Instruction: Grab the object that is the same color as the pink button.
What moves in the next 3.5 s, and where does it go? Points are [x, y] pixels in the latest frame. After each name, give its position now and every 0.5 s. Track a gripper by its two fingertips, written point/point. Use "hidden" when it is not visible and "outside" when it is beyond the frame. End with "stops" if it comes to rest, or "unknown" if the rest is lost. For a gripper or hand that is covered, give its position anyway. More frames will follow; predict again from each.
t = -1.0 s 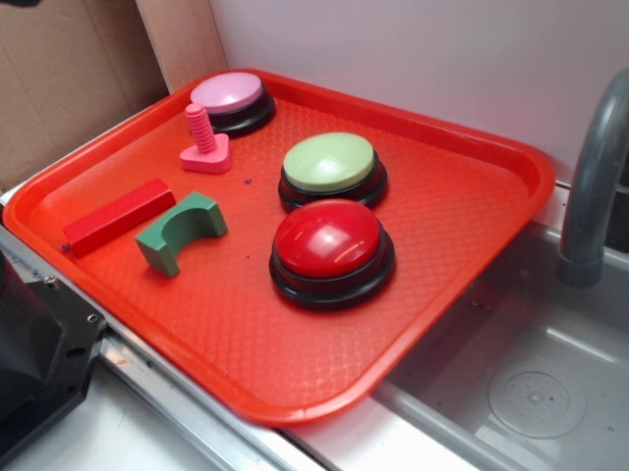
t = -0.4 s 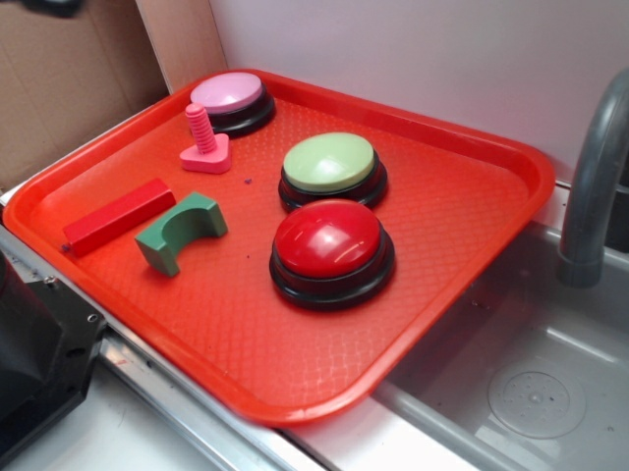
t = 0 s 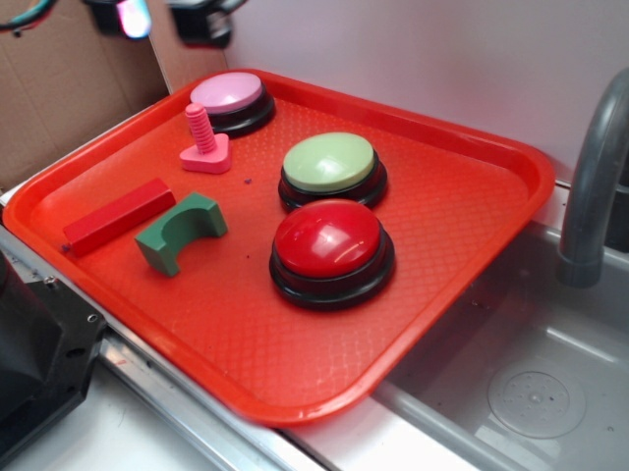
pink plastic toy bolt: [204, 145] [204, 145] [204, 145] [204, 145] [204, 145] [214, 147] [213, 150] [155, 81]
robot's right gripper: [147, 47]/[213, 51] [186, 54]/[254, 46] [167, 91]/[231, 84] [182, 129]/[246, 126] [195, 148]/[250, 147] [209, 151]/[243, 151] [206, 154]/[240, 154] [152, 88]/[189, 85]

